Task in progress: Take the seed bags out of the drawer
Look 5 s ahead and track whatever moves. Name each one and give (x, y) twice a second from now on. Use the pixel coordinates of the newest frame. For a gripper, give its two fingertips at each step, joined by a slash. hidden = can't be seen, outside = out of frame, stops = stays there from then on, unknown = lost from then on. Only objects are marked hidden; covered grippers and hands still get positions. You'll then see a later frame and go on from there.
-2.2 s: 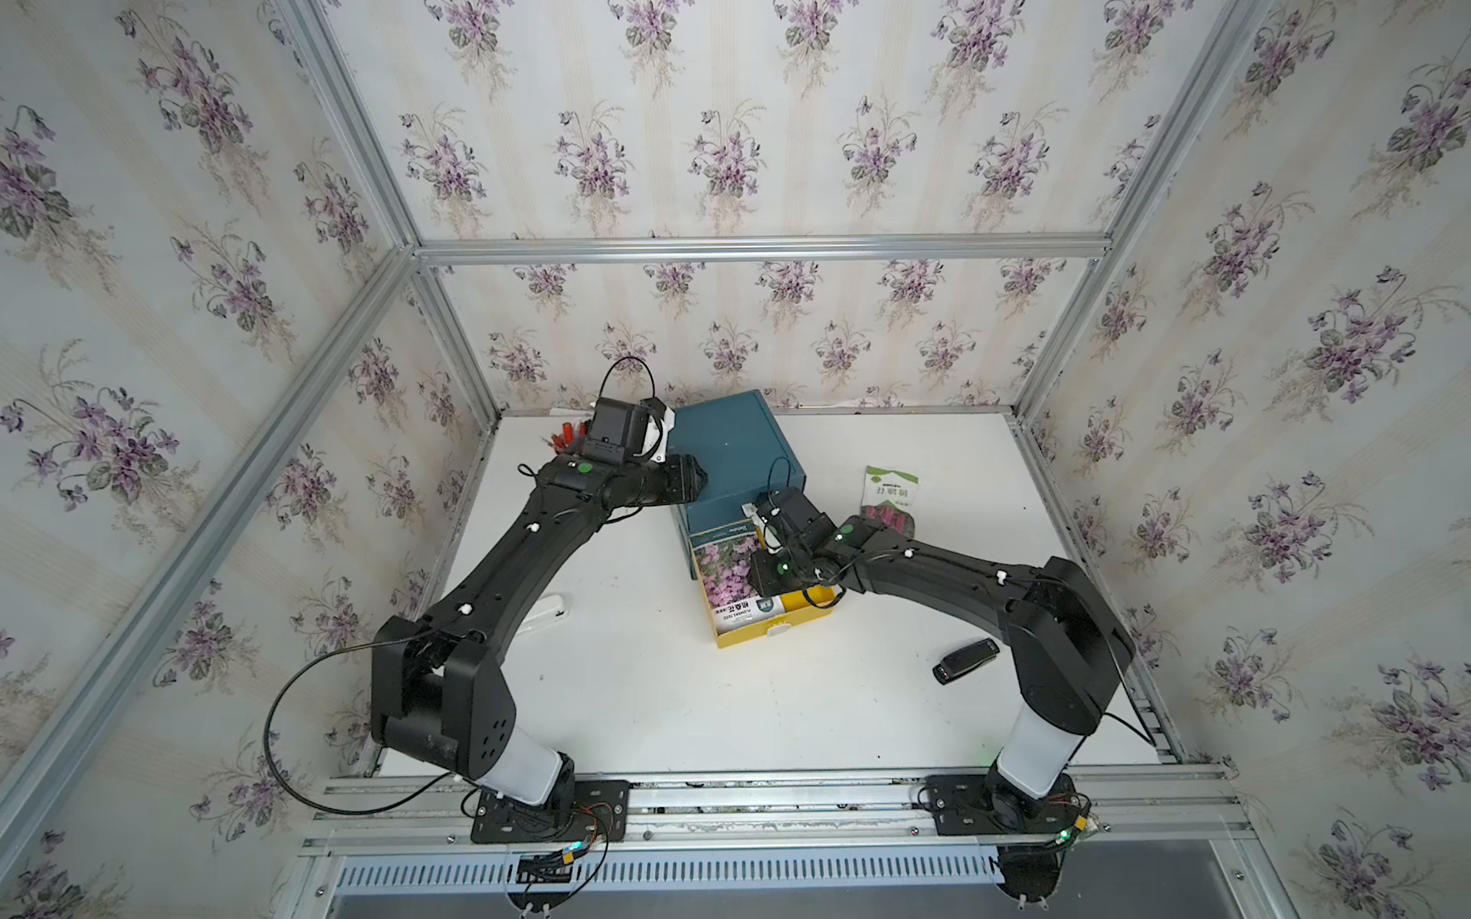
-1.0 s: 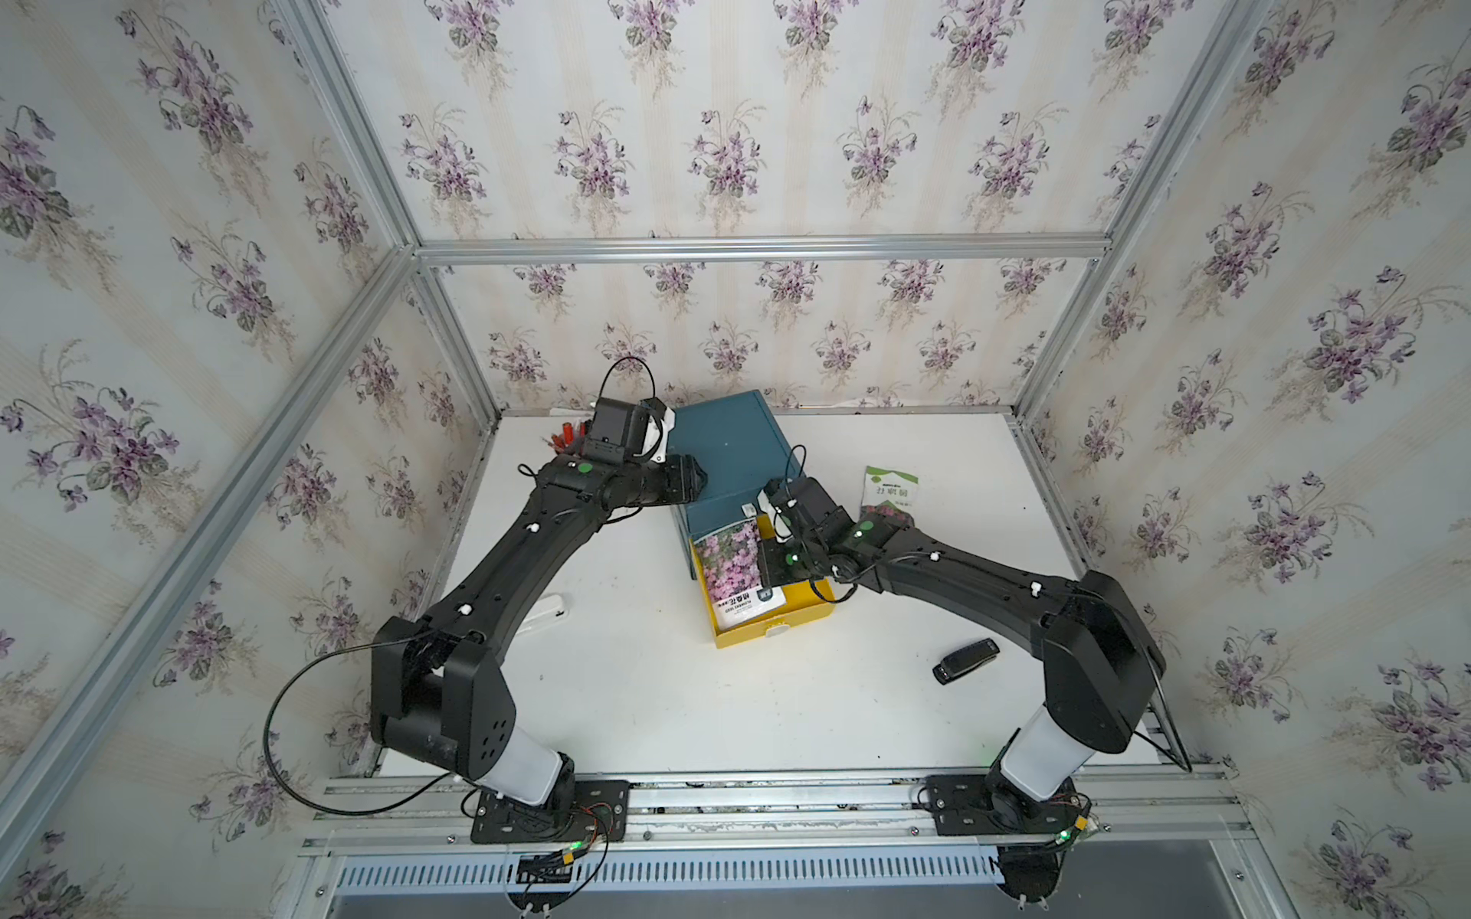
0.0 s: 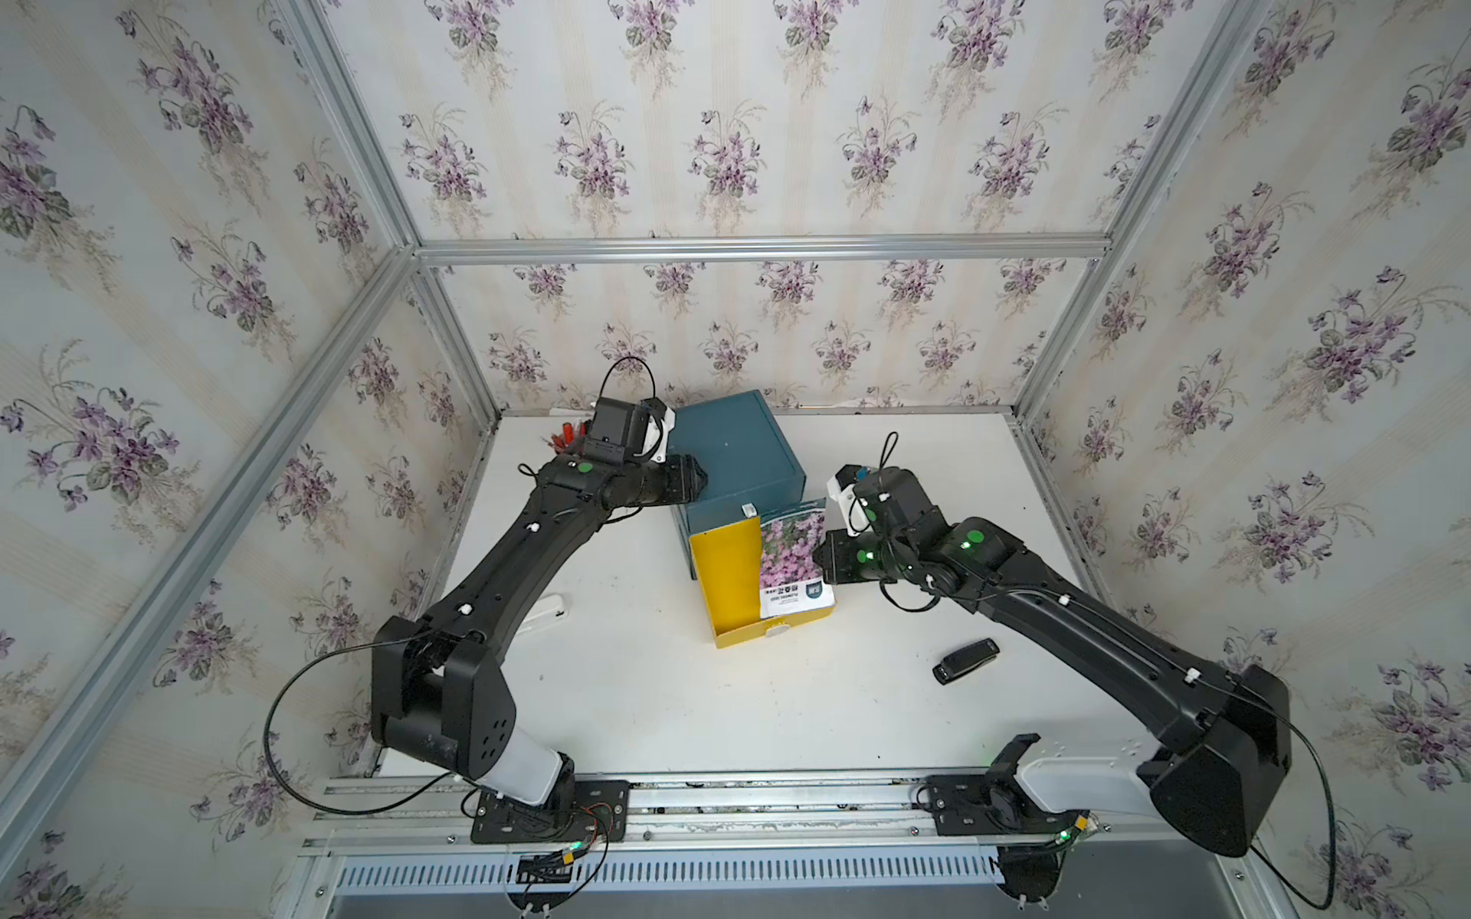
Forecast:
purple flower seed bag: (795, 558) (839, 536) (864, 509) (840, 495) (825, 499) stops
robot's right gripper: (815, 556)/(817, 556) (861, 536)/(863, 536) (882, 510)/(884, 510) (851, 496)/(852, 496) (839, 504)/(841, 504) (837, 502)/(858, 502) (838, 516)/(883, 518) (833, 545)/(879, 544) (805, 611)/(845, 601) (788, 659)/(821, 648) (776, 655)/(804, 646)

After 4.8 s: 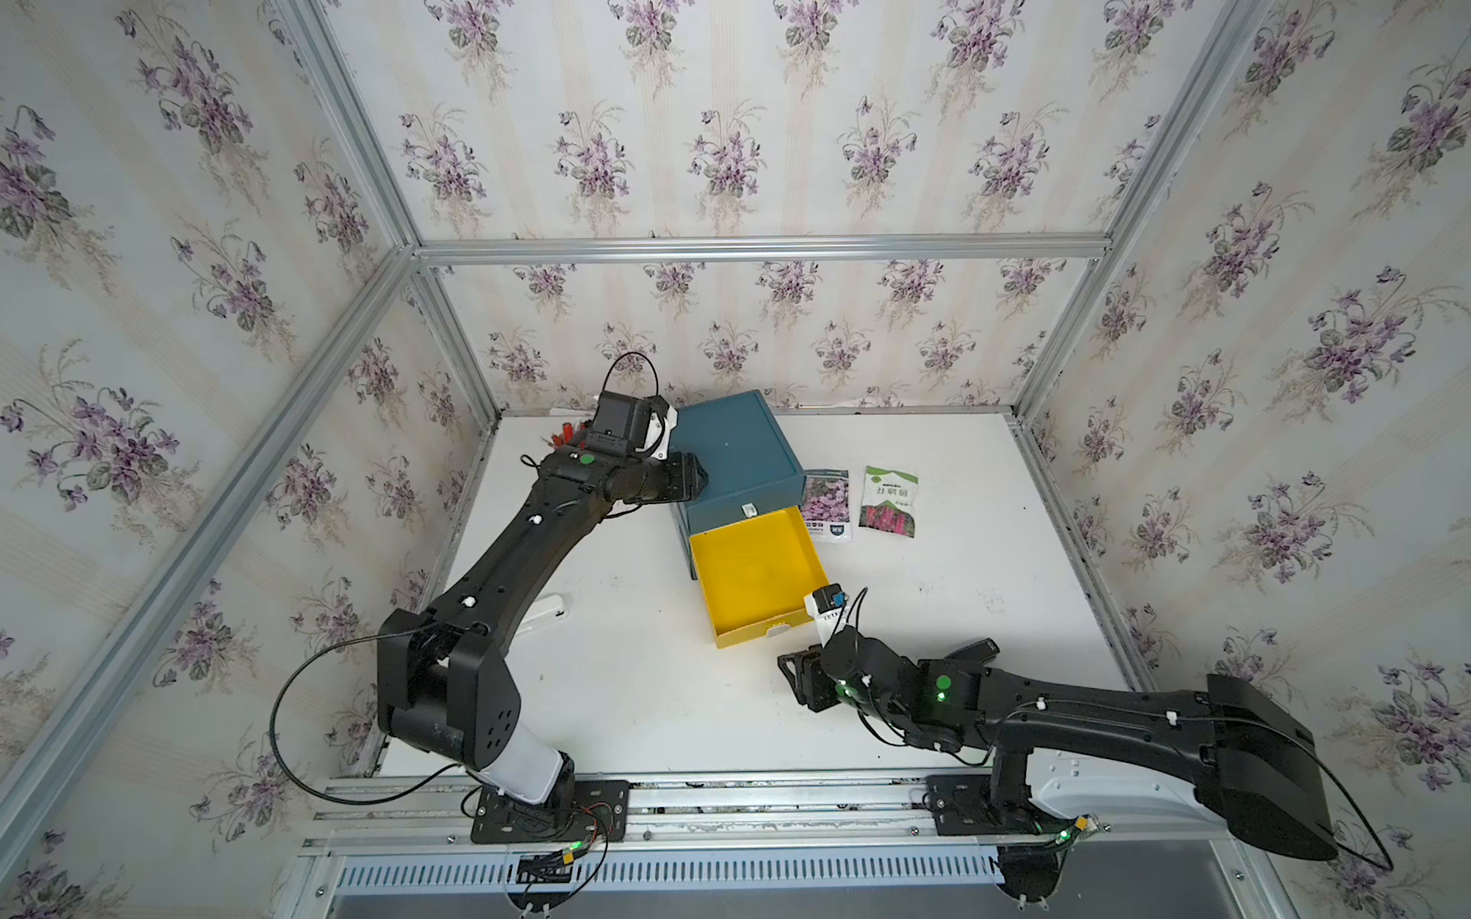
yellow drawer: (761, 577) (761, 577) (758, 565) (752, 549) (742, 524) (735, 508) stops
robot's right gripper: (780, 661)/(809, 651) (767, 645)/(792, 637) (764, 625)/(784, 619) (761, 598)/(780, 593) (744, 571)/(762, 565) (724, 554)/(740, 550) (707, 542)/(722, 537) (715, 543)/(735, 538) (750, 578)/(771, 580) (744, 570)/(762, 578) (741, 565)/(756, 575)

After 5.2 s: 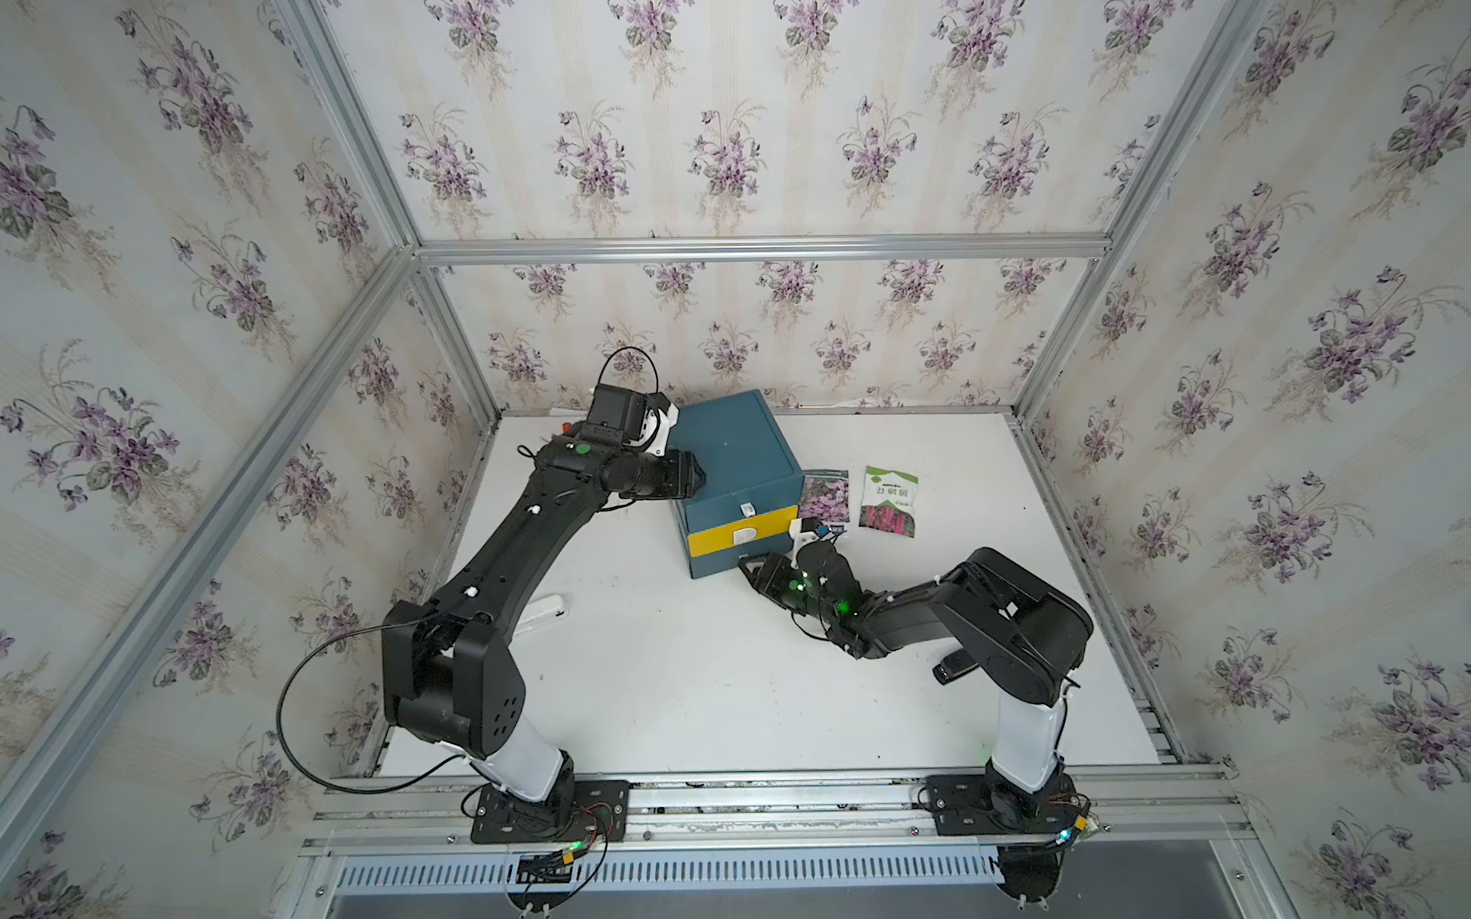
teal drawer: (733, 522) (733, 520) (733, 517) (736, 537) (740, 559) (746, 585) (750, 603) stops
green seed bag with colorful flowers: hidden hidden hidden (715, 532) (719, 554) (725, 581) (729, 601) stops
robot's right gripper: (741, 561)/(754, 571) (743, 556)/(749, 561) (742, 559)/(744, 560) (741, 583)/(742, 584) (750, 609)/(751, 610) (759, 637)/(760, 638) (762, 659)/(764, 660) (768, 668)/(770, 668) (761, 668)/(778, 673) (747, 632)/(778, 637) (749, 602)/(780, 605)

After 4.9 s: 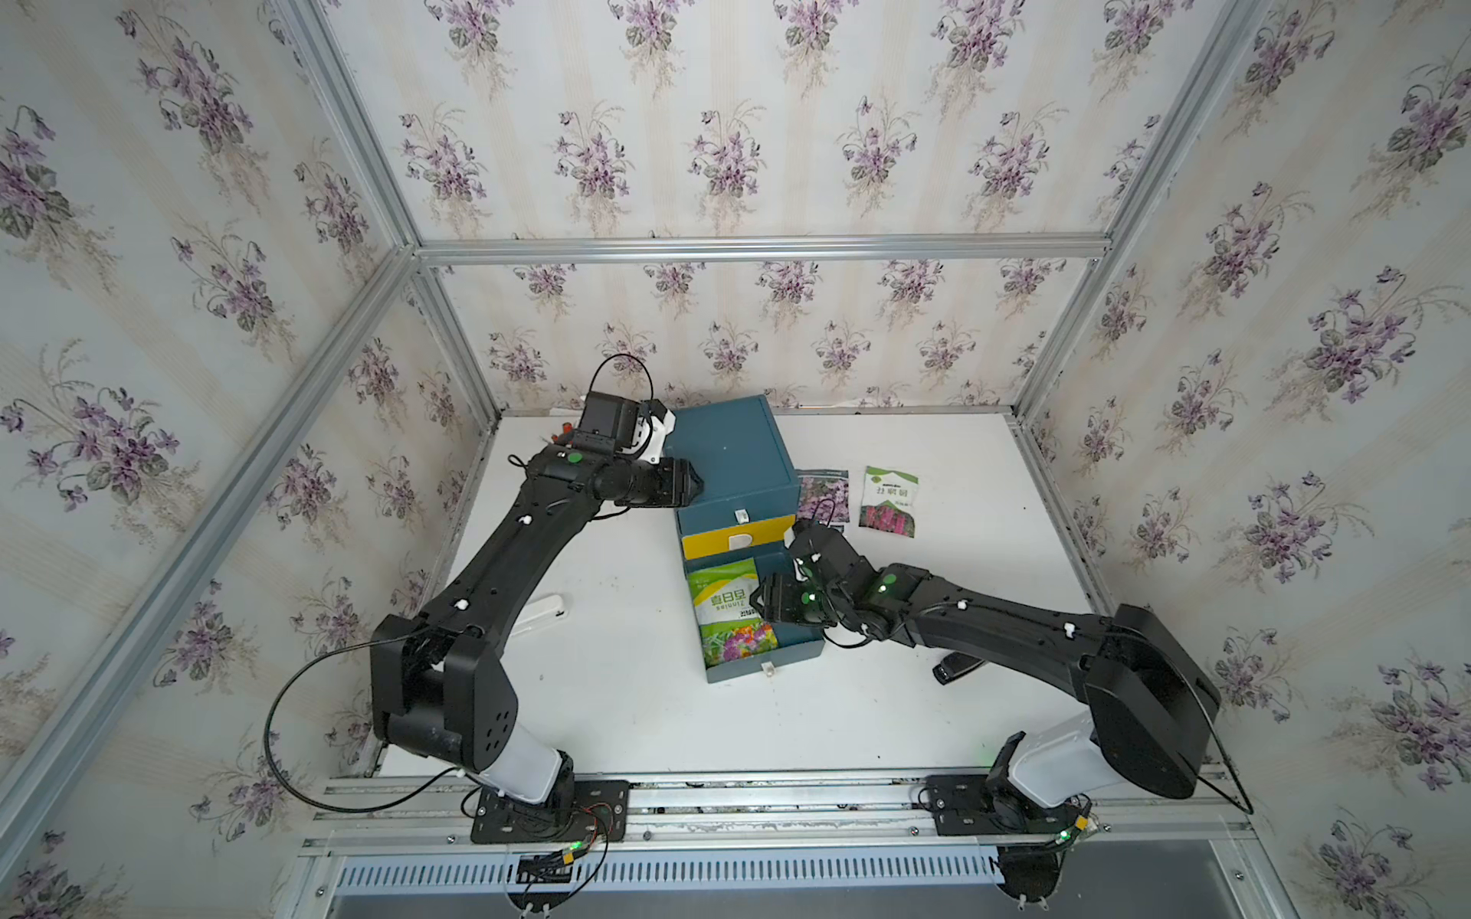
green seed bag with colorful flowers: (731, 611) (731, 611) (731, 611) (731, 611) (734, 609) (743, 604) (779, 600) (836, 586) (868, 580) stops
robot's right gripper: (750, 601)/(782, 605) (744, 604)/(774, 605) (742, 607)/(765, 607) (745, 610)/(747, 610) (747, 602)/(749, 602) (759, 598)/(761, 598) (790, 598)/(792, 599) (846, 588)/(848, 589) (890, 578)/(893, 579) (881, 581)/(883, 582) (881, 580)/(897, 586)

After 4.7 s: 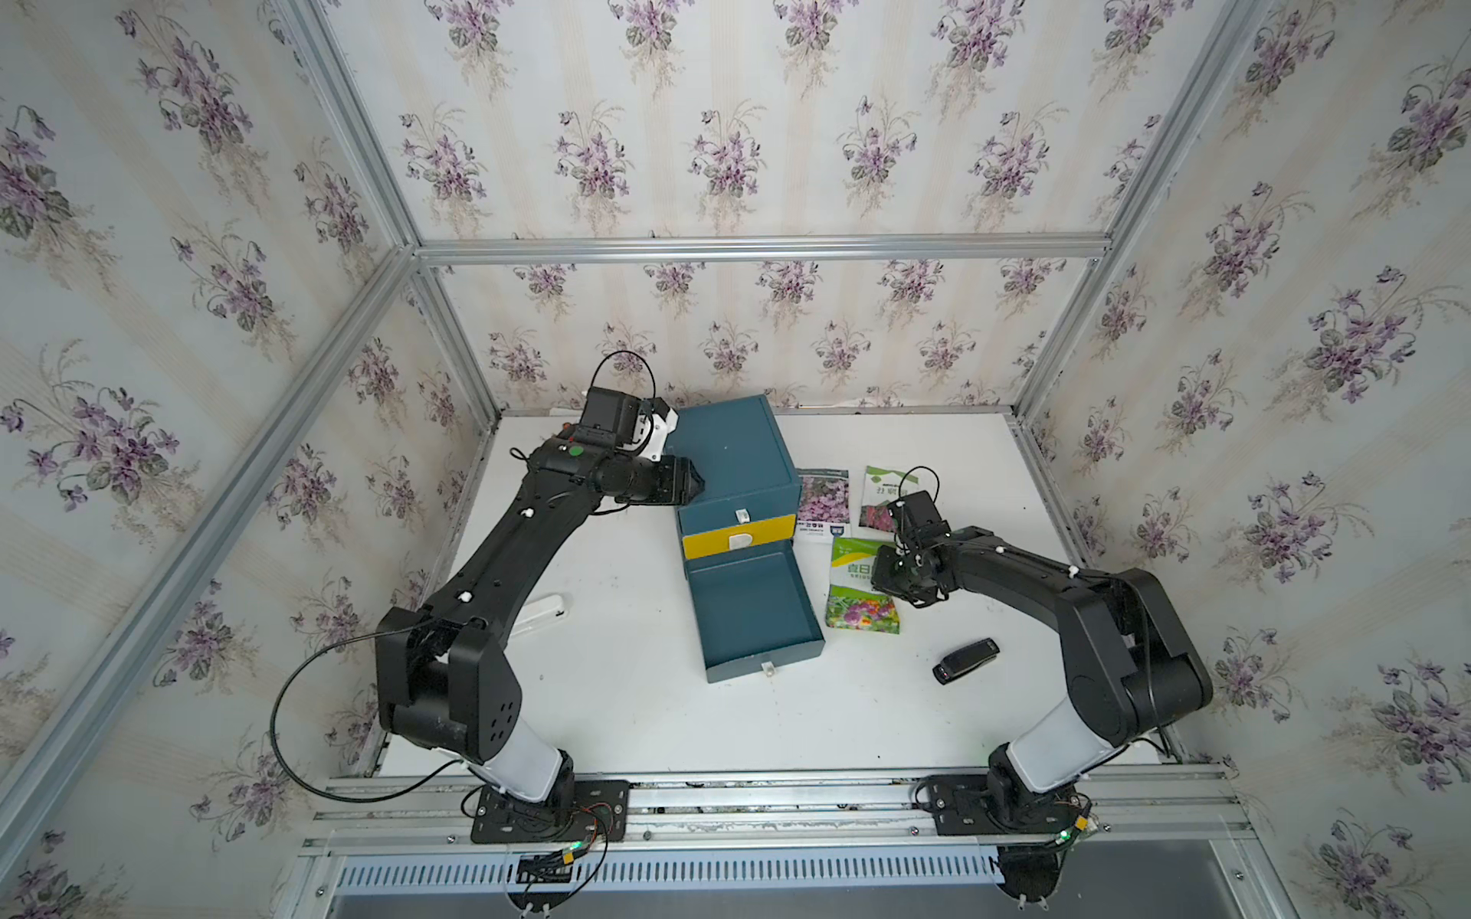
teal drawer: (752, 611) (752, 611) (752, 611) (752, 611) (752, 611) (752, 611) (750, 606) (748, 591) (744, 572) (739, 552) (735, 537)
robot's right gripper: (879, 583)/(889, 586) (880, 575)/(903, 583) (840, 601)/(887, 611) (787, 661)/(837, 655) (751, 684)/(800, 672) (739, 680)/(781, 667) (732, 671)/(770, 658) (733, 647)/(771, 636) (730, 624)/(766, 614) (723, 601)/(756, 592) (718, 583)/(749, 576)

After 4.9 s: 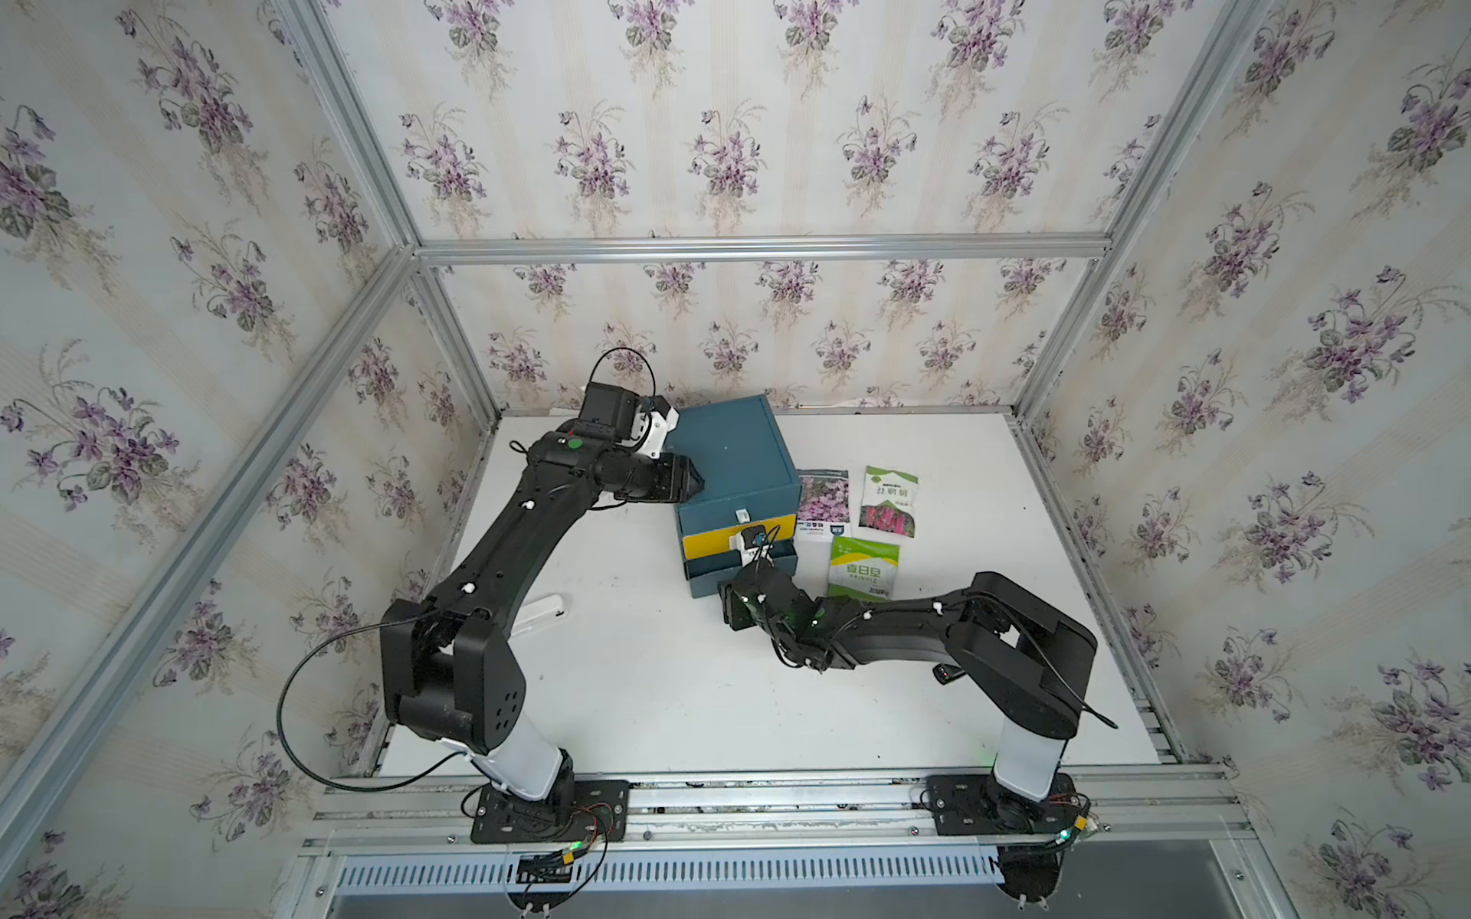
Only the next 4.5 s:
robot's left gripper: (676, 490)/(705, 489) (676, 490)/(705, 488) (677, 488)/(705, 486) (676, 487)/(705, 485) (676, 486)/(704, 484) (669, 483)/(703, 480) (634, 476)/(686, 472) (582, 510)/(640, 506) (556, 524)/(613, 520) (554, 530)/(610, 530)
robot's right gripper: (720, 585)/(751, 578) (719, 577)/(746, 571) (721, 569)/(745, 565) (722, 564)/(744, 561) (722, 557)/(744, 556) (726, 548)/(759, 548) (743, 547)/(794, 545) (824, 510)/(876, 512) (926, 505)/(982, 513) (931, 525)/(987, 531)

